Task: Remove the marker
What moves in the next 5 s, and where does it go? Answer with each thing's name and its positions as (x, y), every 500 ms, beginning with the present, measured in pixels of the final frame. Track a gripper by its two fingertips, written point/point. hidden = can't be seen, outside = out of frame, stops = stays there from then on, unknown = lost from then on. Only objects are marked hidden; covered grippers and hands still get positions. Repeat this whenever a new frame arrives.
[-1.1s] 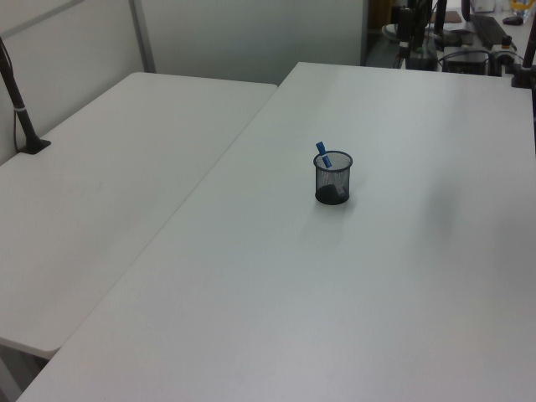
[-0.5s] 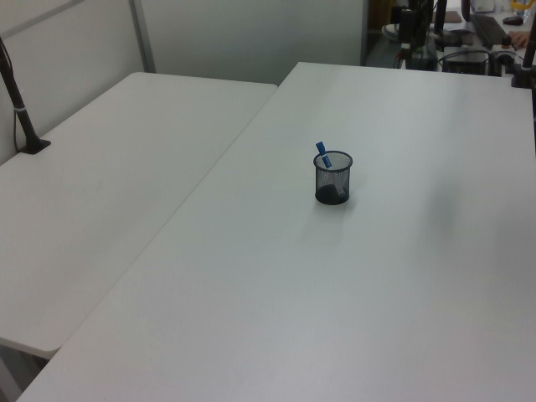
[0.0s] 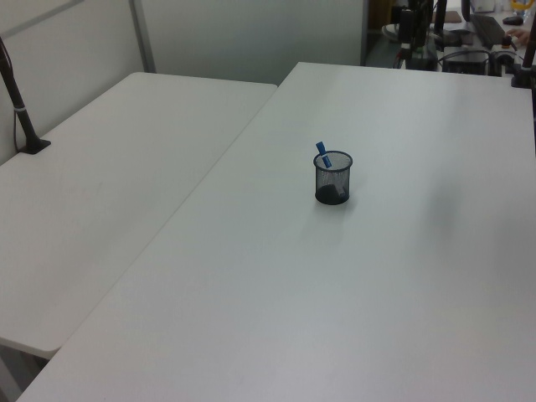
blue and white marker: (331, 168) (331, 168) (331, 168) (331, 168) (331, 168) (331, 168) (331, 168) (331, 168) (332, 169) (334, 168) (334, 155)
gripper: (418, 46)/(405, 59) (418, 46)/(405, 59) (418, 46)/(405, 59) (418, 47)/(405, 60) (390, 70)/(377, 84) (349, 109)/(330, 122) (326, 131)/(306, 144) (321, 138)/(303, 149) (317, 147)/(312, 150) (321, 148)/(317, 151) (317, 135)/(313, 137)

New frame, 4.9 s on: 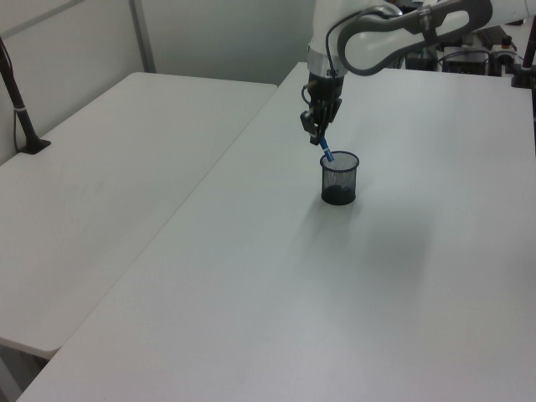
blue and white marker: (333, 163) (346, 128) (381, 110) (416, 129) (419, 172) (409, 195) (401, 208) (399, 212) stops
gripper: (318, 141)/(314, 144) (324, 104)/(320, 105) (375, 68)/(372, 69) (385, 116)/(384, 119) (386, 166)/(386, 169) (380, 185)/(379, 189) (369, 198)/(368, 203) (365, 179)/(359, 196) (363, 107)/(353, 124) (394, 68)/(384, 84) (397, 65)/(384, 78)

